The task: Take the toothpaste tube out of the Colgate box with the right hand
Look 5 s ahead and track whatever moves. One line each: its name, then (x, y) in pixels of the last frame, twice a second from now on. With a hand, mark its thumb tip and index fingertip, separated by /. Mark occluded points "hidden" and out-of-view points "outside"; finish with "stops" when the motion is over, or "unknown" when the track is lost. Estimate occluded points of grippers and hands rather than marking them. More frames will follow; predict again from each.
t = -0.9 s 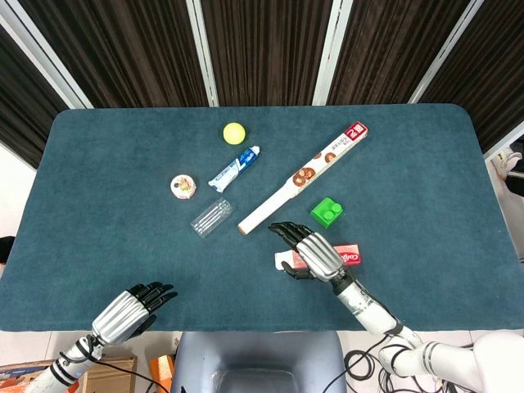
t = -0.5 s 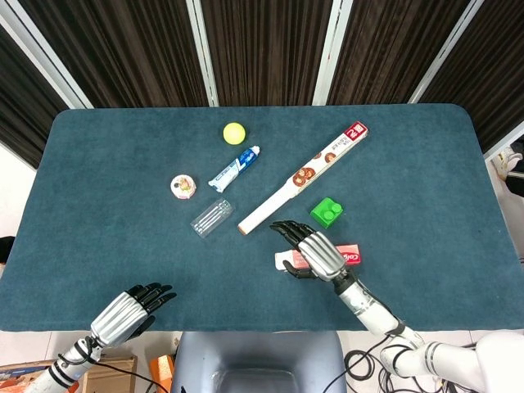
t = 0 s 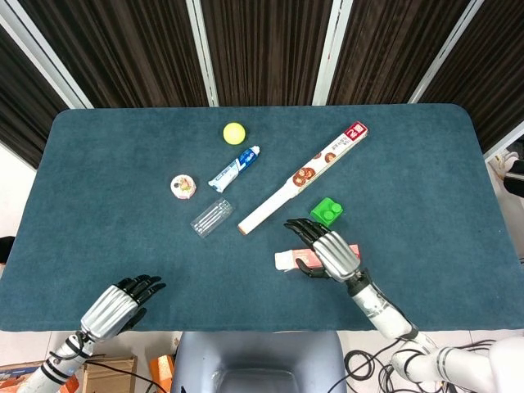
Colgate toothpaste box: (318, 257) (318, 257) (318, 257) (318, 257) (318, 257) (318, 255) (328, 251) (359, 246) (382, 235) (367, 260) (344, 292)
left robot hand: (145, 309)/(165, 284) (115, 287)/(129, 258) (103, 283)/(115, 253) (103, 284)/(115, 253) (108, 285)/(121, 255) (111, 286)/(124, 256) (111, 286)/(125, 256) stops
right robot hand: (297, 260)/(284, 224) (332, 266)/(319, 234) (353, 271)/(344, 238) (349, 270)/(340, 236) (340, 269)/(330, 239) (337, 267)/(332, 243) (350, 263)/(343, 238) (383, 256)/(373, 237) (411, 249)/(402, 229) (393, 275)/(385, 249) (366, 302)/(356, 276)

